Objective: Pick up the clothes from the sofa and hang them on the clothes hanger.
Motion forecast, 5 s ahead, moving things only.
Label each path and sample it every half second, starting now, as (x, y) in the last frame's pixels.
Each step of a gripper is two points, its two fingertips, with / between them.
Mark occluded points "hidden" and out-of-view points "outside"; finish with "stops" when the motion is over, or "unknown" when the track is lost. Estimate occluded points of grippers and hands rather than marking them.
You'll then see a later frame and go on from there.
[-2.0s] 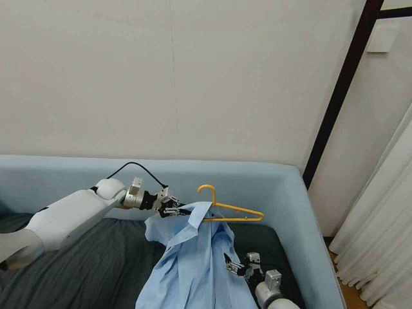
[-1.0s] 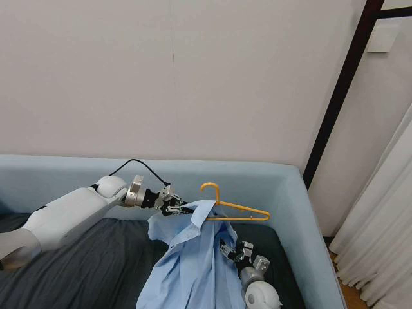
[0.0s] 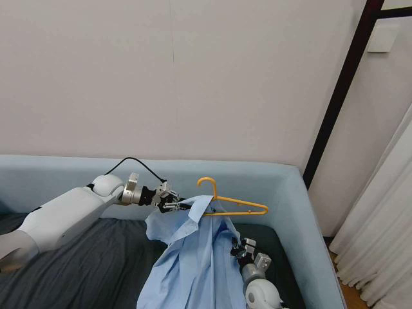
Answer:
light blue shirt: (194, 259) (195, 260) (197, 260) (201, 262) (203, 259) (205, 257) (209, 257) (216, 255) (221, 242) (225, 230) (228, 217)
orange clothes hanger: (218, 202) (216, 203) (216, 209) (213, 218) (208, 212) (210, 207) (221, 208) (228, 208) (231, 191) (233, 173) (234, 159)
robot's left gripper: (192, 205)/(192, 206) (191, 204)/(191, 206) (190, 205)/(190, 206) (185, 210)/(184, 212) (181, 205)/(180, 207) (182, 202)/(182, 203) (199, 208)/(199, 210) (204, 208)/(204, 210) (207, 195)/(208, 197) (208, 175)/(209, 177) (206, 156)/(206, 157)
robot's right gripper: (235, 237)/(234, 237) (239, 236)/(239, 236) (252, 234)/(251, 234) (261, 224)/(261, 224) (267, 214)/(267, 214) (265, 210)/(265, 210) (259, 206)/(259, 206) (253, 207)/(253, 207) (250, 202)/(250, 202) (260, 184)/(260, 184) (254, 178)/(254, 178)

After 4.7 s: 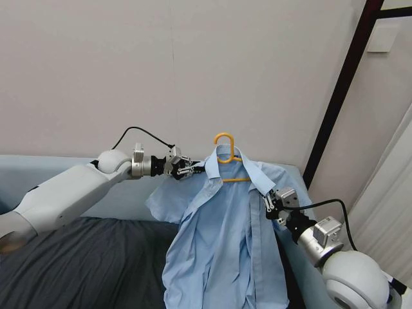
light blue shirt: (227, 225) (229, 212) (231, 200) (221, 193) (207, 187) (214, 193) (221, 199) (230, 205) (236, 211) (238, 214) (244, 210)
orange clothes hanger: (234, 166) (234, 154) (234, 141) (221, 135) (205, 131) (213, 140) (221, 149) (230, 157) (238, 167) (240, 170) (244, 162)
robot's left gripper: (206, 166)/(207, 167) (210, 148)/(210, 149) (206, 142)/(207, 144) (189, 135)/(190, 137) (177, 133)/(177, 135) (176, 139)/(176, 141) (191, 147)/(191, 149) (203, 154)/(203, 156) (207, 164)/(206, 166) (209, 166)/(209, 169) (205, 147)/(207, 155)
robot's right gripper: (257, 182)/(257, 182) (254, 173)/(254, 173) (258, 179)/(247, 184) (263, 185)/(238, 199) (290, 174)/(263, 184) (297, 150)/(274, 167) (299, 144)/(282, 167) (297, 158)/(284, 183) (287, 169)/(281, 182) (282, 183)/(281, 185) (288, 172)/(286, 174)

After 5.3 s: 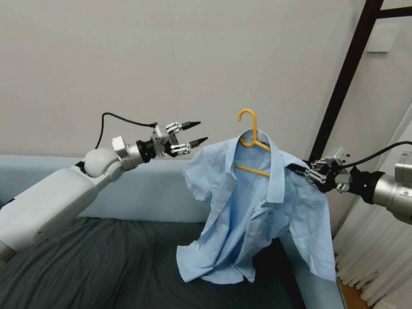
light blue shirt: (254, 205) (258, 194) (259, 189) (260, 185) (260, 187) (261, 187) (264, 187) (267, 186) (267, 186) (272, 184) (282, 180)
orange clothes hanger: (252, 153) (268, 133) (266, 129) (264, 124) (265, 123) (266, 123) (267, 123) (268, 122) (272, 120) (283, 115) (298, 108)
robot's left gripper: (197, 122)/(204, 138) (180, 119)/(199, 138) (195, 133)/(219, 143) (214, 133)/(239, 134) (230, 129)/(247, 129) (236, 128)/(239, 128) (249, 119)/(249, 119) (240, 128)/(245, 129) (201, 126)/(222, 129) (157, 154)/(183, 160) (131, 201)/(159, 204)
robot's right gripper: (291, 162)/(289, 164) (301, 146)/(298, 147) (299, 141)/(297, 142) (297, 138)/(294, 139) (296, 136)/(293, 138) (298, 136)/(296, 138) (299, 137)/(297, 138) (300, 135)/(297, 137) (300, 135)/(298, 136) (310, 130)/(307, 130) (317, 127)/(314, 128)

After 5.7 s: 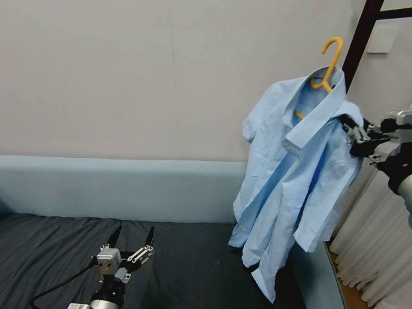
light blue shirt: (296, 174) (351, 162) (369, 165) (376, 145) (371, 146) (367, 148) (368, 142) (371, 134) (375, 128) (380, 130) (371, 133)
orange clothes hanger: (319, 100) (391, 66) (411, 56) (411, 51) (410, 63) (407, 74) (407, 68) (407, 57) (407, 49) (407, 50) (401, 50)
robot's right gripper: (352, 114)/(348, 114) outside outside outside outside outside (397, 75)/(393, 76) outside outside outside outside

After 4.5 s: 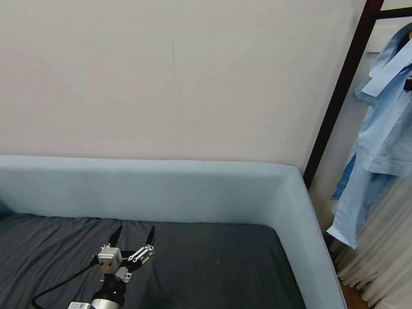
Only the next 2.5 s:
light blue shirt: (380, 130) (370, 133) (368, 135) (358, 138) (354, 131) (354, 130)
orange clothes hanger: (408, 50) (401, 50) (399, 50) (388, 50) (384, 52) (382, 53)
robot's right gripper: outside outside outside/(408, 63) outside/(386, 48) (366, 102)/(329, 105) (361, 197)/(324, 199)

